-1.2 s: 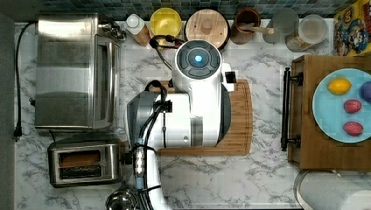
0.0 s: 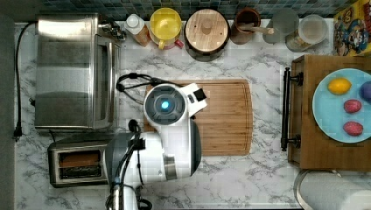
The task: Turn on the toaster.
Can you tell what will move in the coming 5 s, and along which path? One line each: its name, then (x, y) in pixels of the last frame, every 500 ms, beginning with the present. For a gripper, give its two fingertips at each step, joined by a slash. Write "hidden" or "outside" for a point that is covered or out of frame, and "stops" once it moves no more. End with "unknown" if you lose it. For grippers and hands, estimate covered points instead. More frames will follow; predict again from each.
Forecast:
gripper: (174, 115)/(169, 114) (153, 130)/(148, 129) (147, 152)/(141, 152) (138, 158)/(132, 158) (136, 161)/(131, 161) (133, 163)/(128, 164) (135, 159)/(130, 160) (136, 157)/(131, 157) (138, 154)/(132, 155) stops

